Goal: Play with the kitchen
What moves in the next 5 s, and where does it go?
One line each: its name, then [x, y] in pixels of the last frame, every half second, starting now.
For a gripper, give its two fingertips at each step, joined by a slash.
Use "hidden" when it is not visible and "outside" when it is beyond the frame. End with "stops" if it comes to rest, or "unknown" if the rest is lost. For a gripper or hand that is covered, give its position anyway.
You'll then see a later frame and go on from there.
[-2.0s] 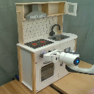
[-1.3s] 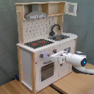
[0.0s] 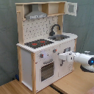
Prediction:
gripper: [58, 54]/[63, 52] [59, 53]/[64, 52] [59, 52]/[64, 52] [58, 51]/[62, 52] [55, 51]/[60, 52] [53, 50]/[57, 52] [52, 50]/[56, 52] [54, 51]/[54, 51] stops

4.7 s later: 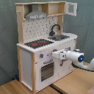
gripper: [54, 51]/[54, 51] [54, 51]/[54, 51] [54, 52]/[54, 51] [53, 53]/[57, 50] [55, 52]/[60, 50] [58, 49]/[63, 48] [61, 46]/[65, 45] [63, 42]/[68, 43] [65, 38]/[70, 40] [69, 31]/[73, 34] [74, 23]/[78, 28]

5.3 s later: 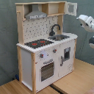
gripper: [77, 19]/[81, 24] [82, 14]/[83, 21] [85, 10]/[86, 18] [90, 7]/[89, 15] [92, 6]/[90, 15] [92, 7]/[90, 15] [91, 11]/[91, 11] [90, 12]/[90, 12] [87, 12]/[87, 12] [83, 12]/[83, 12] [79, 11]/[79, 11]

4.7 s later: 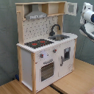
white toy microwave door: [71, 9] [70, 9] [68, 9] [65, 9] [62, 9] [61, 9] [59, 9] [57, 9] stops
gripper: [82, 12]/[82, 12] [78, 11]/[78, 11] [73, 11]/[73, 11] [68, 10]/[68, 10] [64, 8]/[64, 8] [60, 8]/[60, 8] [55, 10]/[55, 10] [55, 9]/[55, 9] [59, 8]/[59, 8] [60, 10]/[60, 10] [60, 6]/[61, 14]

